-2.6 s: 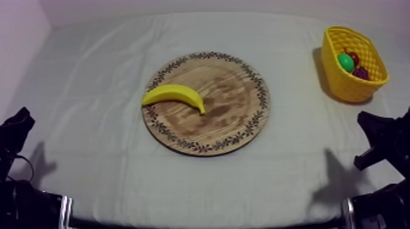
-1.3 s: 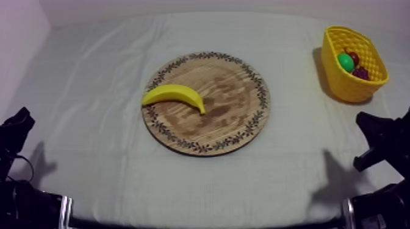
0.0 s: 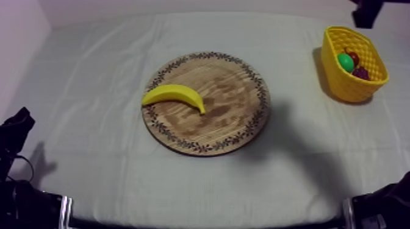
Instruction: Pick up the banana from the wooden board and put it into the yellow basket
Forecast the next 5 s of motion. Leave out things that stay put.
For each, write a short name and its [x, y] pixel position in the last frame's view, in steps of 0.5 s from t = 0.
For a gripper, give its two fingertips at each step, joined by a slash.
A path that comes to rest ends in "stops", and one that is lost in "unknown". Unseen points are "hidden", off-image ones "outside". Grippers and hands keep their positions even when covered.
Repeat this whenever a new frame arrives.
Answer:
yellow banana: [175, 95] [175, 95] [175, 95] [175, 95] [175, 95] [175, 95] [175, 95] [174, 96] [177, 106] [199, 90] [261, 59]
robot's right gripper: outside [248, 59]/[248, 58] [211, 80]/[214, 66] [196, 96]/[206, 54] [190, 101]/[201, 65] [183, 106]/[195, 73] [181, 110]/[194, 78] [183, 109]/[191, 86] [188, 107]/[192, 92] [211, 99]/[217, 84] [272, 72]/[282, 60]

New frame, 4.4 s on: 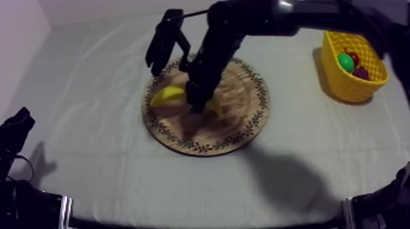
yellow banana: [188, 96] [244, 67] [331, 27] [348, 36] [365, 46] hidden hidden hidden hidden hidden hidden
robot's right gripper: [203, 100]/[208, 85] [257, 80]/[266, 66] [334, 39]/[348, 36] [370, 44]/[384, 46] [361, 53]/[379, 55] [362, 46]/[391, 50] [394, 46]/[409, 50] [409, 73]/outside [395, 109]/[395, 109] [384, 121]/[384, 121] [385, 117]/[386, 117]

